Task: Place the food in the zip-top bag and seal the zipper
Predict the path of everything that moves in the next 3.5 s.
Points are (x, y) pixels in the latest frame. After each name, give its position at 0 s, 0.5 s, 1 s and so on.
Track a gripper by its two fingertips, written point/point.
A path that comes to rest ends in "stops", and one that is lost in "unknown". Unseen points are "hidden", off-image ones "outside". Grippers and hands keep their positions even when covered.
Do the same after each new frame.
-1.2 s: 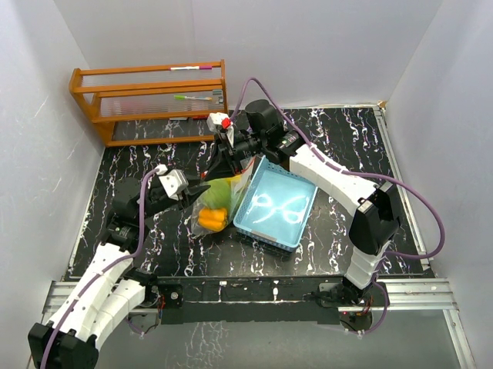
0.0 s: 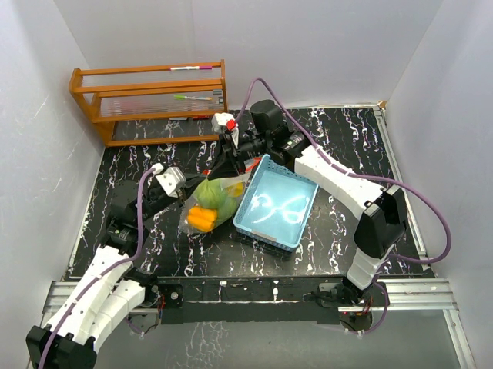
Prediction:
clear zip-top bag with red zipper: (216, 200) (209, 195) (206, 189) (202, 183) (200, 181) (196, 173) (191, 159) (200, 175)
orange bell pepper: (202, 218) (190, 214) (181, 207) (173, 200) (171, 199) (172, 193) (188, 183) (202, 200)
green cabbage: (210, 194) (202, 191) (196, 187) (190, 182) (188, 181) (187, 174) (190, 157) (190, 182)
small yellow fruit: (235, 188) (227, 193) (222, 195) (217, 196) (215, 194) (212, 181) (204, 145) (215, 158)
round green fruit: (225, 207) (215, 209) (207, 206) (200, 204) (198, 203) (197, 194) (200, 168) (213, 178)
robot's left gripper: (204, 173)/(205, 175) (201, 171)/(202, 172) (190, 165)/(191, 166) (178, 154)/(180, 155) (175, 150)/(176, 151) (173, 144)/(175, 145) (184, 124)/(186, 125) (180, 152)/(205, 157)
robot's right gripper: (208, 176)/(207, 173) (212, 176)/(212, 173) (223, 176)/(223, 174) (235, 177)/(236, 175) (245, 179)/(247, 177) (244, 185)/(258, 166) (248, 172)/(268, 159) (254, 174)/(277, 169)

